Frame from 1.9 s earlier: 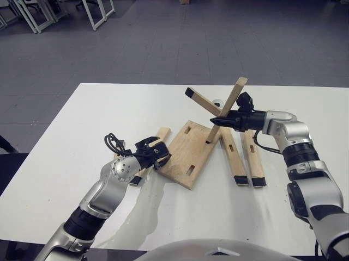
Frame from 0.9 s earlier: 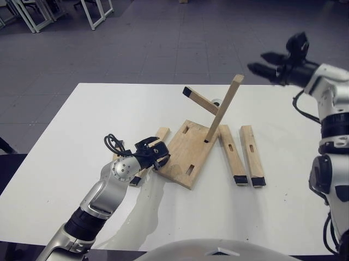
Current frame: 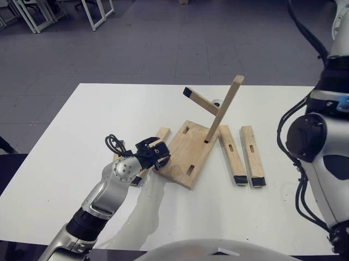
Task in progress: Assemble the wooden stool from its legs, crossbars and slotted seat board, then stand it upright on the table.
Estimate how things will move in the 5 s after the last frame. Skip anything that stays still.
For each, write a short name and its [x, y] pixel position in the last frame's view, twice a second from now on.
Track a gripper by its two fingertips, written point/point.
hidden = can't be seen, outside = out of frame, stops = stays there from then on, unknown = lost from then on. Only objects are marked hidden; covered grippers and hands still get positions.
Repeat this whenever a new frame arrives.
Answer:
slotted wooden seat board: [187, 154] [187, 155] [189, 149] [191, 139] [190, 136] stops
wooden stool leg: [225, 108] [227, 111] [226, 105] [223, 95] [222, 92] stops
short wooden crossbar: [202, 101] [204, 104] [204, 99] [201, 90] [201, 88] stops
wooden stool leg: [253, 156] [253, 156] [253, 156] [253, 156] [253, 156] [253, 156] [262, 125] [230, 87] [188, 50] [177, 63] [176, 77]
left gripper: [159, 138]/[170, 156] [159, 139]/[171, 157] [158, 135]/[172, 151] [142, 114]/[164, 125] [104, 76]/[137, 80] [104, 68]/[138, 73] [110, 71]/[143, 75] [149, 77]/[176, 78] [196, 83]/[218, 82] [203, 84]/[220, 80] [196, 95]/[210, 94]
right gripper: outside [200, 61]/[209, 55] outside [269, 84]/[284, 81] [254, 147]/[273, 143] [250, 170]/[270, 166] [259, 141]/[273, 140] [240, 117]/[252, 113] [215, 95]/[225, 88] [216, 111]/[225, 101] [215, 120]/[222, 110]

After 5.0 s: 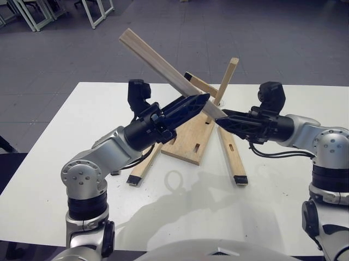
slotted wooden seat board: [190, 135] [190, 135] [190, 135] [190, 135] [190, 135] [190, 135] [190, 135] [190, 135] [189, 135] [204, 135] [212, 135]
wooden stool leg: [176, 77] [173, 88] [128, 68] [111, 60] [120, 64] [125, 69] [139, 80] [160, 110] [149, 115] [165, 125] [151, 111]
wooden stool leg: [233, 154] [233, 154] [233, 154] [233, 154] [233, 154] [233, 154] [233, 154] [233, 154] [233, 154] [238, 153] [245, 151]
left gripper: [196, 95]/[210, 94] [192, 96]/[200, 98] [150, 80]/[161, 80] [135, 74]/[147, 73] [142, 78]/[154, 78] [146, 83]/[158, 82] [155, 91]/[168, 93] [168, 116]/[181, 122] [150, 118]/[164, 124] [167, 128]/[180, 134] [157, 116]/[170, 121]
right gripper: [215, 120]/[222, 110] [213, 135]/[220, 120] [200, 140]/[205, 125] [196, 148]/[197, 131] [201, 152]/[198, 136] [211, 159]/[204, 144] [212, 162]/[202, 149] [213, 151]/[204, 136] [213, 127]/[218, 108] [216, 127]/[224, 111] [224, 135]/[230, 120]

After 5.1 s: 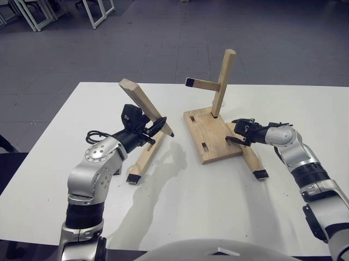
slotted wooden seat board: [213, 135] [211, 135] [210, 135] [211, 138] [223, 154] [232, 163] [232, 162] [230, 160] [228, 159] [224, 158] [224, 158]
wooden stool leg: [223, 83] [223, 84] [223, 84] [226, 86] [235, 99] [239, 105] [238, 104] [238, 102] [235, 102] [230, 101] [230, 100]
short wooden crossbar: [203, 84] [203, 85] [202, 85] [205, 87] [214, 102] [219, 111] [218, 110] [218, 108] [215, 107] [210, 106] [211, 106]
wooden stool leg: [146, 108] [147, 108] [148, 109] [148, 105] [160, 107] [176, 112] [184, 115] [191, 117] stops
wooden stool leg: [246, 151] [246, 151] [246, 151] [246, 151] [249, 150] [252, 149] stops
left gripper: [153, 113]/[166, 117] [154, 113]/[167, 118] [155, 114]/[169, 118] [156, 111]/[169, 116] [169, 113]/[181, 119] [184, 116]/[194, 123] [190, 119]/[200, 125] [195, 121]/[205, 129] [194, 120]/[204, 129] stops
right gripper: [226, 137]/[231, 122] [225, 140]/[230, 125] [224, 143]/[228, 127] [227, 149]/[227, 132] [242, 166]/[234, 155] [254, 172]/[242, 166] [255, 169]/[242, 162] [253, 167]/[240, 160] [247, 165]/[236, 155] [236, 152]/[230, 138] [213, 106]/[215, 90]

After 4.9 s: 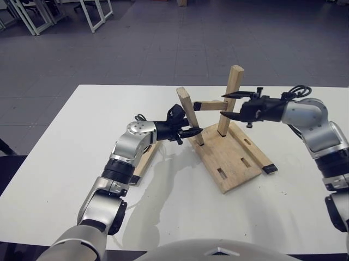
slotted wooden seat board: [224, 158] [225, 157] [226, 157] [227, 157] [228, 155] [228, 154] [225, 153] [225, 153] [225, 153] [212, 157] [197, 161]
wooden stool leg: [230, 101] [229, 99] [231, 99] [233, 99] [235, 99] [234, 98] [230, 96] [230, 96] [230, 96] [232, 103] [234, 113]
short wooden crossbar: [211, 106] [210, 107] [212, 112] [214, 112] [216, 110] [215, 109] [212, 108] [212, 108] [212, 108] [209, 110] [208, 113]
wooden stool leg: [190, 116] [188, 115] [190, 116] [192, 115] [194, 112] [193, 112] [189, 110] [189, 110] [189, 110] [186, 107] [184, 103]
left gripper: [193, 120]/[202, 129] [192, 119]/[202, 127] [193, 119]/[203, 128] [195, 120]/[205, 129] [197, 117]/[206, 126] [196, 116]/[205, 125] [193, 116]/[202, 125] [167, 132]/[181, 144] [175, 133]/[190, 142] [168, 131]/[182, 139] [154, 78]/[170, 83]
right gripper: [220, 113]/[221, 96] [193, 91]/[196, 75] [198, 108]/[199, 94] [197, 95]/[200, 79] [203, 59]/[212, 39] [232, 18]/[252, 6] [239, 23]/[256, 8] [248, 69]/[261, 55] [236, 136]/[239, 126] [234, 139]/[236, 128] [231, 134]/[236, 124]

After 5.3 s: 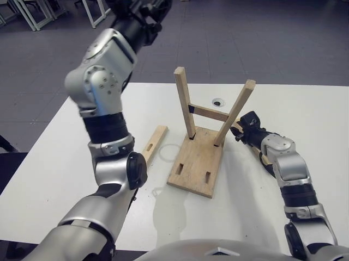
slotted wooden seat board: [197, 161] [197, 161] [197, 161] [200, 165] [201, 166] [201, 166] [202, 157] [202, 147] stops
wooden stool leg: [234, 113] [234, 113] [234, 113] [236, 115] [237, 116] [237, 116] [230, 106] [222, 96] stops
short wooden crossbar: [208, 113] [208, 113] [208, 113] [209, 117] [209, 118] [209, 118] [204, 110] [199, 102] stops
wooden stool leg: [184, 103] [184, 103] [184, 103] [185, 108] [185, 109] [185, 109] [180, 104] [176, 99] stops
short wooden crossbar: hidden hidden hidden hidden [117, 157] [117, 157] [117, 157] [117, 157] [118, 158] [117, 157] [122, 148]
left gripper: [154, 0]/[172, 0] [170, 18]/[186, 16] outside [182, 63]/[188, 64] [127, 59]/[144, 59] [151, 130]/[164, 136] [162, 138]/[175, 146] [150, 138]/[166, 142] [92, 172]/[118, 167] [103, 170]/[119, 167] [116, 159]/[124, 159]
right gripper: [230, 128]/[238, 121] [227, 132]/[235, 125] [225, 135]/[232, 129] [227, 138]/[234, 130] [233, 136]/[242, 129] [230, 154]/[236, 147] [225, 144]/[230, 136] [223, 128]/[230, 122] [233, 127]/[243, 123] [231, 126]/[240, 121] [225, 122]/[233, 117]

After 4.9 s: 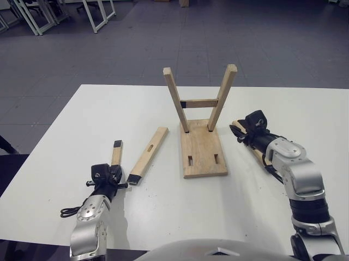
short wooden crossbar: [116, 157] [147, 109] [178, 98] [190, 103] [190, 110] [193, 104] [215, 117] [238, 122] [260, 123] [261, 128] [261, 133]
left gripper: [111, 168]/[119, 166] [133, 123]/[144, 128] [160, 109]/[171, 118] [173, 113]/[183, 123] [175, 118]/[184, 128] [176, 112]/[187, 121] [154, 84]/[174, 100] [144, 84]/[166, 98] [139, 92]/[161, 102] stops
right gripper: [230, 125]/[238, 120] [207, 108]/[213, 105] [195, 84]/[198, 91] [189, 68]/[190, 78] [189, 77]/[193, 84] [195, 73]/[201, 79] [215, 91]/[223, 91] [236, 100]/[243, 98] [256, 105]/[263, 102] [258, 110]/[264, 107] [258, 116]/[264, 114]

